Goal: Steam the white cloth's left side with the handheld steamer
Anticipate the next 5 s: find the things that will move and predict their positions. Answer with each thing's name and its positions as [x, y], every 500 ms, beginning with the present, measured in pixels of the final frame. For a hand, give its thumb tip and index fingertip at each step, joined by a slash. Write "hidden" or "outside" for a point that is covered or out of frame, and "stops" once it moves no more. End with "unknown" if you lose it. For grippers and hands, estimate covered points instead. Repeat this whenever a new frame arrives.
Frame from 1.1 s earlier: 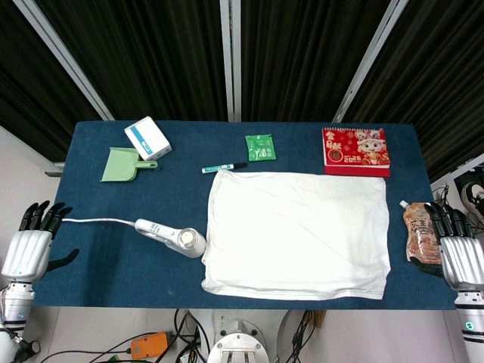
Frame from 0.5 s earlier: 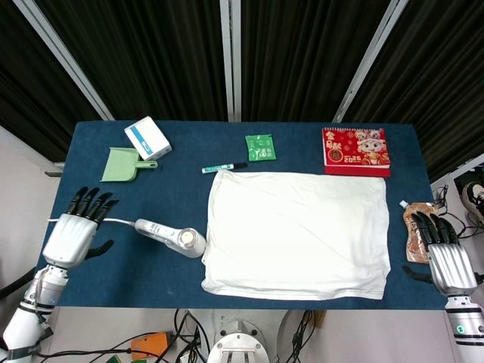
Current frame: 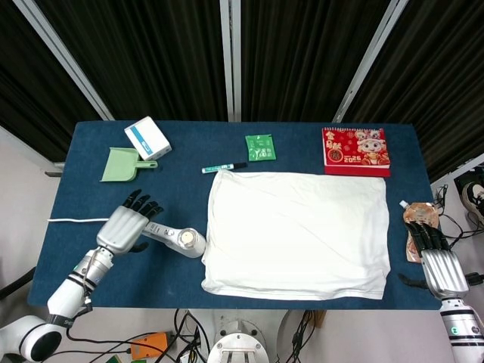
white handheld steamer: [175, 238] [175, 238] [175, 239] [175, 241] [175, 239] [186, 229] [225, 221] [245, 225] [241, 213] [203, 191] [229, 222]
left robot hand: [147, 244]/[163, 209] [157, 249]/[170, 219] [162, 250]/[172, 225] [164, 250]/[171, 228] [166, 248]/[173, 227] [176, 238]/[184, 215] [210, 229]/[217, 204] [239, 230]/[243, 209] [234, 218]/[237, 199] [197, 199]/[196, 179] [220, 232]/[222, 209]
right robot hand: [399, 275]/[405, 223] [397, 274]/[404, 223] [397, 274]/[403, 223] [397, 274]/[404, 223] [394, 275]/[397, 224] [381, 277]/[379, 232] [369, 277]/[358, 244] [371, 273]/[355, 247] [374, 271]/[359, 245] [376, 267]/[361, 241] [376, 267]/[362, 241]

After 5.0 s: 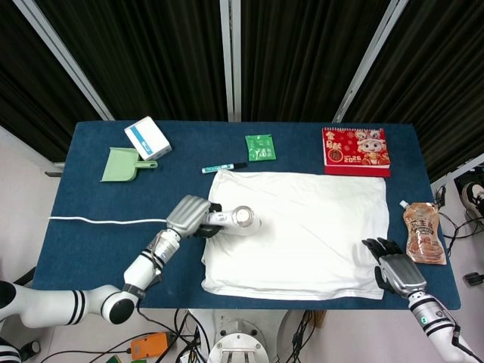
white handheld steamer: [228, 220] [244, 252] [213, 238] [197, 215] [259, 220] [271, 207] [237, 181] [203, 176] [169, 189] [156, 204] [156, 204]
green marker with black cap: [224, 167] [224, 167] [224, 167] [224, 167] [224, 167] [224, 167] [224, 167] [222, 158] stops
left robot hand: [219, 230]/[221, 207] [236, 260]/[241, 238] [207, 247]/[210, 228] [189, 227]/[188, 206] [251, 229]/[255, 208] [264, 213]/[268, 194] [231, 188]/[234, 168] [196, 187]/[195, 167] [161, 202]/[157, 182] [148, 222]/[143, 194] [125, 231]/[111, 189]
right robot hand: [376, 267]/[361, 241] [377, 267]/[362, 241] [376, 266]/[362, 240] [376, 266]/[362, 240] [376, 266]/[363, 240] [378, 266]/[365, 240] [380, 265]/[367, 240] [381, 261]/[367, 235] [384, 256]/[371, 228] [388, 253]/[375, 224] [401, 254]/[396, 216]

